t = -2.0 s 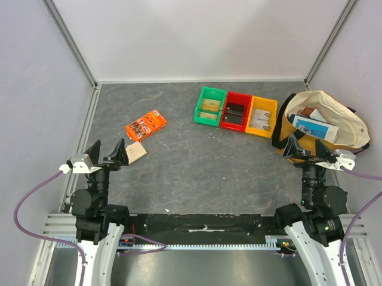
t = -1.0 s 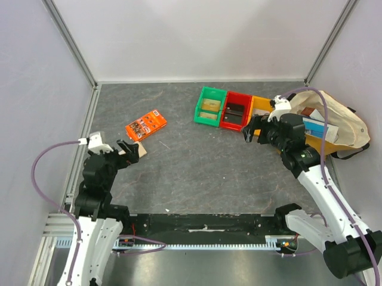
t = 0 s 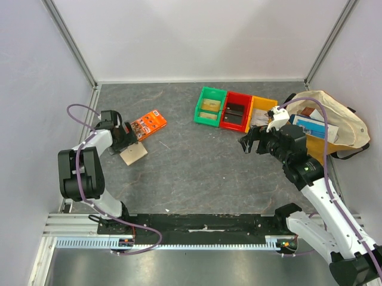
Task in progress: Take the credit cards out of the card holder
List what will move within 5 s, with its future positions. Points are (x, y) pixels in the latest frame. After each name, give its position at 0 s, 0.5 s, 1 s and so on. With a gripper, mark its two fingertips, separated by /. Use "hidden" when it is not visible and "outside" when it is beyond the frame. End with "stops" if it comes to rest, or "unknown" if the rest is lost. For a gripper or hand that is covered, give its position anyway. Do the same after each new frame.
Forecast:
beige card holder: (133, 153) (164, 154) (187, 154) (189, 154) (189, 154) (189, 154) (189, 155) (189, 158) (193, 162) (200, 162) (203, 161)
robot's left gripper: (121, 151)/(137, 143) (160, 153)/(176, 154) (176, 150)/(191, 154) (172, 152)/(187, 151) (176, 154)/(188, 153) (179, 156)/(189, 155) (182, 157)/(187, 156) (182, 162)/(185, 161) (181, 160)/(188, 159) (189, 161)/(197, 161) (192, 164)/(199, 164)
robot's right gripper: (239, 139)/(258, 135) (238, 140)/(257, 136) (229, 147)/(245, 142) (212, 155)/(226, 153) (202, 159)/(210, 160) (193, 157)/(200, 159) (191, 157)/(198, 159) (193, 160)/(194, 160) (200, 163)/(200, 163) (207, 165)/(207, 165) (206, 164)/(206, 164)

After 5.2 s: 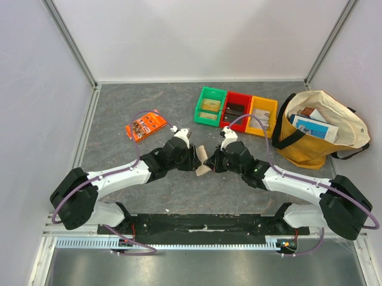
beige card holder: (202, 161) (201, 160) (200, 160) (198, 159) (200, 168) (201, 174) (202, 174) (202, 173) (199, 172) (196, 171) (196, 171)
robot's left gripper: (193, 163)/(200, 163) (197, 163)/(200, 163) (194, 162)/(194, 162) (183, 161)/(183, 161) (182, 171)/(182, 171) (181, 174)/(181, 174) (182, 174)/(182, 174) (181, 175)/(181, 175) (176, 175)/(176, 175) (169, 172)/(173, 171) (173, 160)/(180, 158)
robot's right gripper: (205, 163)/(205, 163) (205, 163)/(205, 163) (206, 164)/(206, 164) (205, 162)/(205, 162) (206, 172)/(207, 172) (202, 171)/(219, 170) (191, 171)/(209, 165) (198, 170)/(216, 163) (218, 168)/(232, 163) (219, 175)/(230, 171) (213, 160)/(227, 155)

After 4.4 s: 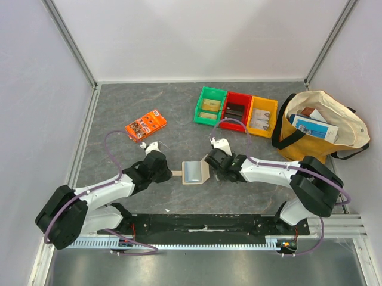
robot's left gripper: (170, 173)/(171, 173) (171, 159)/(179, 157) (178, 169)/(181, 168) (175, 175)/(178, 174) (175, 175)/(177, 174) (173, 174)/(175, 174) (177, 168)/(181, 167) (184, 168)/(190, 166) (179, 168)/(180, 167) (174, 174)/(174, 174) (174, 174)/(174, 174)
robot's right gripper: (221, 174)/(232, 171) (216, 166)/(230, 161) (191, 167)/(202, 160) (187, 175)/(203, 166) (190, 174)/(206, 166) (198, 168)/(212, 163) (208, 171)/(219, 168) (208, 168)/(222, 164) (183, 161)/(197, 155) (186, 172)/(203, 164) (189, 170)/(205, 163)

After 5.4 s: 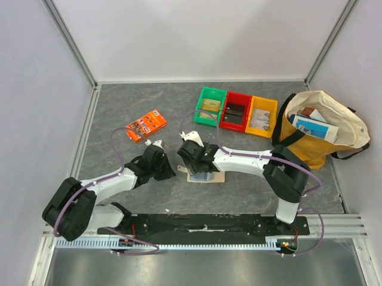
beige card holder: (206, 171) (206, 171) (206, 171) (204, 171) (203, 171) (202, 170) (201, 169) (198, 170) (197, 170) stops
robot's left gripper: (174, 174)/(174, 174) (177, 167)/(184, 165) (181, 168)/(181, 168) (180, 169)/(180, 169) (179, 171)/(179, 171) (178, 171)/(178, 171) (176, 173)/(176, 173) (174, 176)/(174, 176) (172, 176)/(172, 176) (171, 160)/(178, 158) (182, 160)/(188, 158)
robot's right gripper: (195, 168)/(209, 161) (196, 166)/(209, 160) (192, 169)/(208, 161) (193, 169)/(208, 162) (189, 171)/(204, 163) (189, 171)/(205, 164) (193, 169)/(208, 162) (206, 158)/(221, 152) (212, 159)/(225, 154) (207, 164)/(210, 163) (209, 166)/(209, 166)

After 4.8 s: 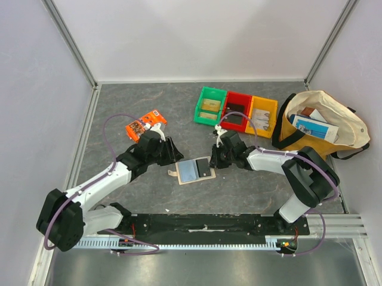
robot's left gripper: (176, 158)/(183, 156) (191, 165)/(196, 164) (194, 166)/(198, 164) (195, 169)/(198, 167) (196, 169)/(196, 169) (195, 171)/(195, 171) (194, 172)/(194, 172) stops
robot's right gripper: (209, 166)/(210, 166) (208, 166)/(208, 166) (207, 166)/(208, 166) (207, 166)/(207, 166) (207, 166)/(207, 166) (206, 165)/(206, 165) (206, 166)/(208, 166) (206, 165)/(210, 165) (202, 168)/(202, 168) stops

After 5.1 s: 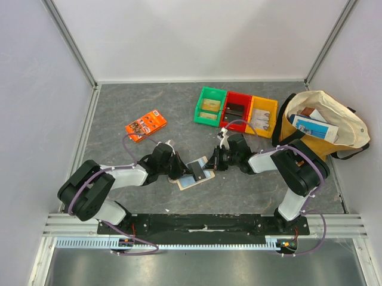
black credit card: (196, 172) (196, 172) (194, 172) (190, 172) (185, 172) (191, 169) (198, 165) (199, 157) (198, 147) (198, 144) (197, 143)
robot's left gripper: (192, 173)/(192, 173) (191, 174)/(193, 173) (192, 173)/(192, 173) (184, 176)/(184, 176) (180, 174)/(180, 174) (187, 167)/(187, 167) (193, 166)/(193, 166) (188, 159)/(193, 165) (183, 149)/(191, 153) (192, 145)/(193, 145) (193, 145)/(193, 145)
robot's right gripper: (204, 169)/(204, 169) (204, 169)/(204, 169) (204, 168)/(204, 168) (204, 168)/(204, 168) (206, 158)/(212, 158) (202, 155)/(210, 150) (203, 162)/(206, 155) (203, 155)/(203, 155) (206, 145)/(206, 145) (203, 142)/(203, 142) (203, 143)/(210, 138)

